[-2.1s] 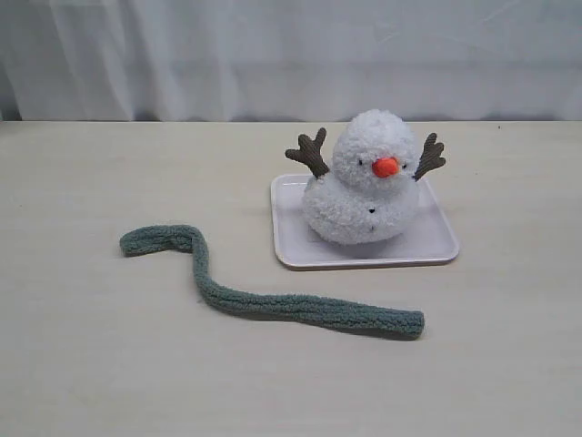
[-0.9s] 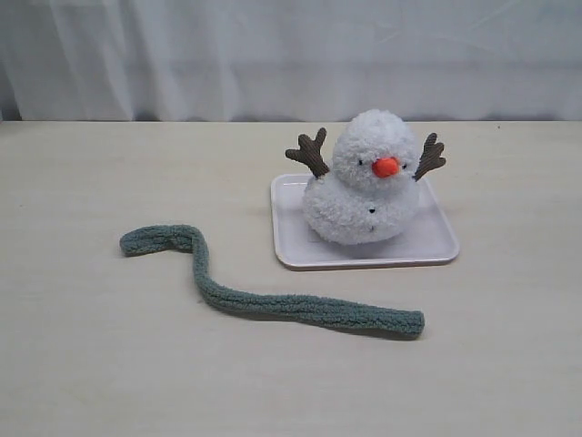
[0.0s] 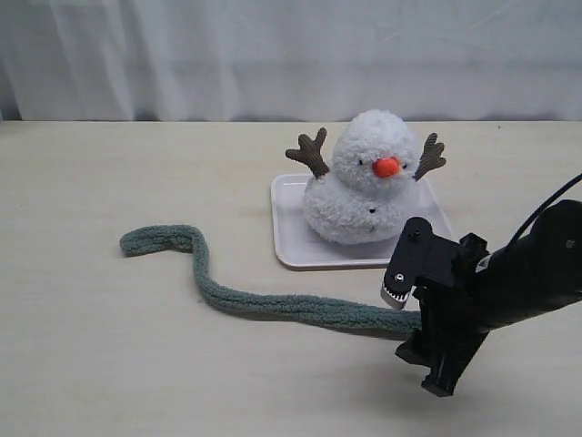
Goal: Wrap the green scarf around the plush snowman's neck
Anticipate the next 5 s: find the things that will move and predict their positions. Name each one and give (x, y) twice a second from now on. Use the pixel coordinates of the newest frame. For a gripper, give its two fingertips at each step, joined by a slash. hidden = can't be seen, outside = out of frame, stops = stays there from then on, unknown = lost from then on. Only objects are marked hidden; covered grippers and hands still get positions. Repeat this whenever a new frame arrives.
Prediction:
green scarf: (266, 299) (266, 299) (242, 306) (222, 305) (307, 165) (392, 125) (391, 126) (323, 134) (343, 140) (350, 162) (358, 181)
robot's right gripper: (403, 356)/(420, 301) (400, 349)/(415, 296) (397, 333)/(401, 317) (334, 312)/(334, 307) (371, 38)/(375, 28) outside outside outside (446, 34)/(450, 32) (462, 96)/(465, 94) (440, 183)/(443, 182)

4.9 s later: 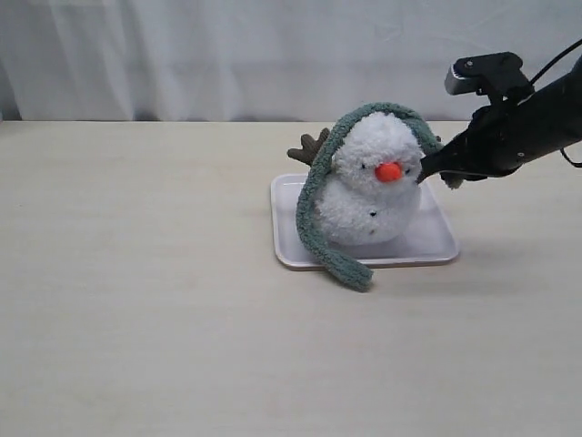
green scarf: (356, 180) (366, 189) (369, 191) (368, 190) (366, 187) (366, 187) (366, 187) (366, 187) (367, 188) (369, 196) (371, 204)
robot's right gripper: (441, 171)/(444, 170) (433, 226)/(436, 226) (435, 254)/(438, 253) (435, 256)/(438, 255) (418, 266)/(452, 257) (446, 144)/(485, 129) (477, 78)/(481, 77) (427, 84)/(430, 84) (393, 72)/(395, 72) (380, 118)/(383, 117) (376, 141)/(378, 141)

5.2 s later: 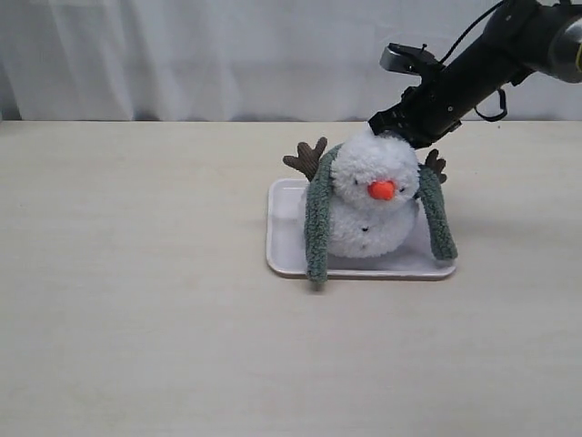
robot's right gripper: (374, 159)/(376, 159) (380, 129)/(382, 129) (388, 77)/(390, 77) (341, 49)/(345, 48) (318, 151)/(321, 149) (309, 163)/(312, 161) (316, 188)/(319, 186) (404, 102)/(451, 88) (433, 212)/(471, 202) (415, 228)/(449, 217) (436, 221)/(440, 220)

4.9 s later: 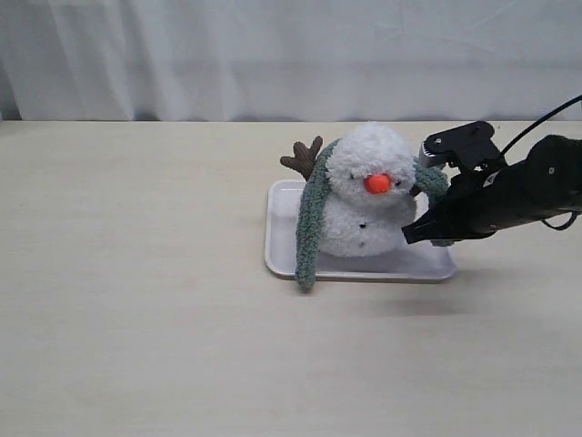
green scarf: (367, 208) (371, 217) (370, 227) (362, 229) (355, 230) (361, 229) stops
robot's right gripper: (432, 226)/(435, 225) (440, 266)/(444, 265) (436, 292)/(439, 292) (395, 291)/(398, 290) (366, 287)/(373, 287) (353, 288)/(391, 287) (387, 295)/(432, 293) (364, 297)/(404, 296) (280, 254)/(328, 239) (271, 267)/(316, 256) (284, 272)/(302, 268)

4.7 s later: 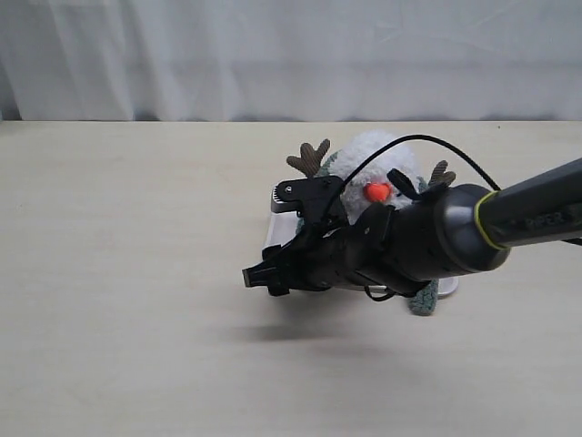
green scarf: (364, 228) (361, 226) (367, 227) (388, 232) (393, 233) (391, 234) (390, 234) (386, 235) (389, 230) (383, 234) (377, 236)
white plush snowman: (366, 200) (365, 201) (365, 202) (373, 207) stops
robot's right gripper: (266, 272)/(310, 262) (288, 277)/(292, 276) (298, 286)/(301, 283) (402, 296)/(404, 292) (400, 299)/(403, 293) (413, 327)/(434, 288) (421, 276)/(463, 251) (400, 289)/(441, 282) (426, 268)/(430, 268) (421, 285)/(425, 285) (385, 286)/(388, 286)

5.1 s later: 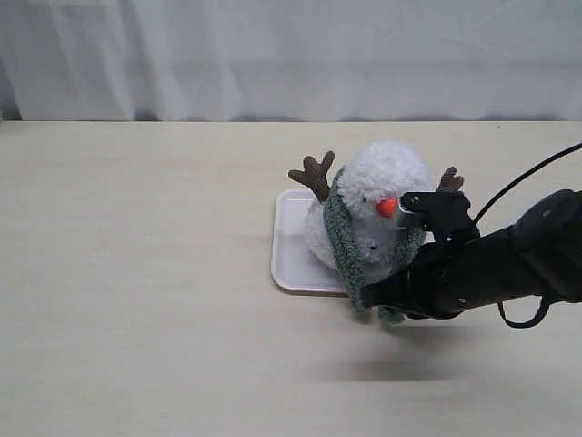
green scarf: (376, 237) (376, 235) (387, 236) stops
robot's right gripper: (387, 302)/(390, 301) (367, 303)/(406, 296) (368, 274)/(410, 262) (411, 244)/(439, 228) outside outside stops

